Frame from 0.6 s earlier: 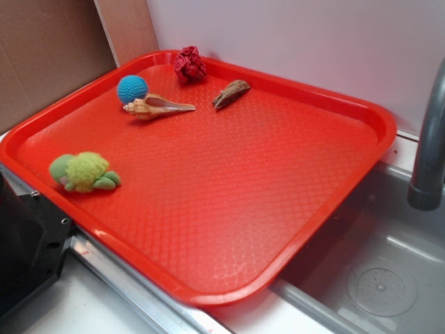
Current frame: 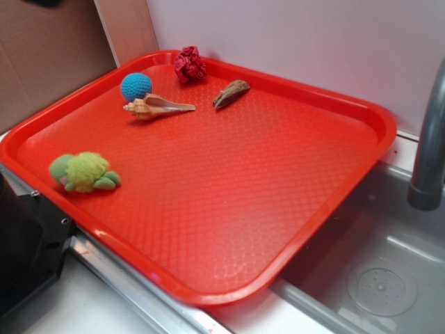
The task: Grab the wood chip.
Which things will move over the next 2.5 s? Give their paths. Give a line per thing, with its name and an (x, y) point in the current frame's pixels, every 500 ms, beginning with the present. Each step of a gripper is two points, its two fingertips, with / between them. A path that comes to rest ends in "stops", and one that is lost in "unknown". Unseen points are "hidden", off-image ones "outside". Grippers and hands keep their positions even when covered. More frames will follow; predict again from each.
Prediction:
brown wood chip: (232, 93) (232, 93) (232, 93) (231, 93) (228, 95) (204, 83)
blue crocheted ball: (136, 88) (141, 80) (154, 60) (164, 57) stops
robot's right gripper: (25, 6)/(62, 15) (134, 49)/(172, 55) (212, 89)/(250, 94) (217, 106)/(252, 114) (221, 109)/(240, 114) (193, 71)/(209, 73)

